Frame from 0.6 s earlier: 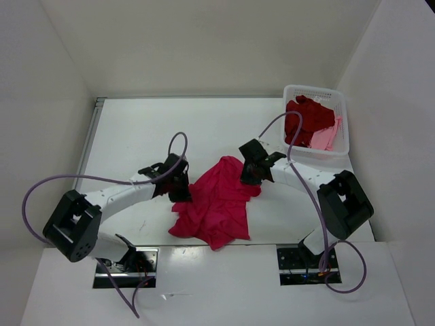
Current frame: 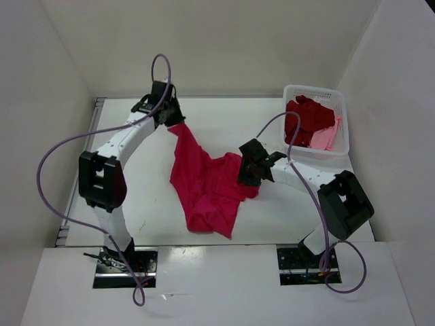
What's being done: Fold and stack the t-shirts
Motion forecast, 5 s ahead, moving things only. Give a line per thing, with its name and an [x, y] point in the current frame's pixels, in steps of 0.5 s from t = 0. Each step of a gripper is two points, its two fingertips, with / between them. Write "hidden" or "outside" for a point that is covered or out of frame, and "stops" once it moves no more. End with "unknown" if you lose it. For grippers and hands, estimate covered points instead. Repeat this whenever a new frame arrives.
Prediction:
magenta t-shirt: [209, 184] [209, 175] [208, 170] [207, 167] [209, 151] [228, 149] [233, 167] [233, 167] [233, 167] [226, 164] [210, 153]
robot's left gripper: [183, 121]/[183, 121] [167, 150]/[186, 146] [182, 194]/[195, 193] [192, 188]/[193, 188] [145, 99]/[145, 99] [165, 156]/[168, 155] [187, 180]/[196, 178] [186, 182]/[192, 180] [189, 184]/[192, 183] [187, 169]/[187, 169] [129, 90]/[129, 90]
robot's right gripper: [238, 182]/[245, 184] [231, 177]/[240, 179] [232, 179]/[234, 179] [235, 173]/[235, 173] [246, 103]/[246, 103] [265, 134]/[265, 134] [272, 185]/[272, 185] [270, 185]/[270, 185] [269, 184]/[269, 184] [266, 181]/[266, 181] [274, 119]/[274, 119]

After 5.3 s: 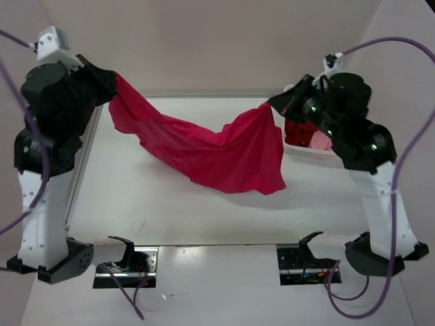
magenta t-shirt: [208, 145] [183, 130] [185, 115] [189, 131] [190, 135] [190, 135] [190, 135] [190, 135] [190, 135] [189, 127] [207, 125]
robot's left gripper: [116, 71]/[116, 71] [115, 67]/[115, 67] [111, 73]/[111, 73] [144, 164]/[144, 164] [150, 165]/[150, 165] [152, 165]/[152, 165] [153, 164]/[153, 164] [152, 164]/[152, 164] [151, 160]/[151, 160] [125, 96]/[125, 96] [79, 47]/[79, 47]
robot's right gripper: [268, 99]/[268, 99] [238, 55]/[238, 55] [254, 116]/[254, 116] [264, 164]/[264, 164] [243, 156]/[245, 157] [240, 155]/[243, 156] [239, 154]/[242, 156] [241, 157]/[242, 157] [241, 153]/[241, 153] [268, 105]/[268, 105] [307, 56]/[307, 56]

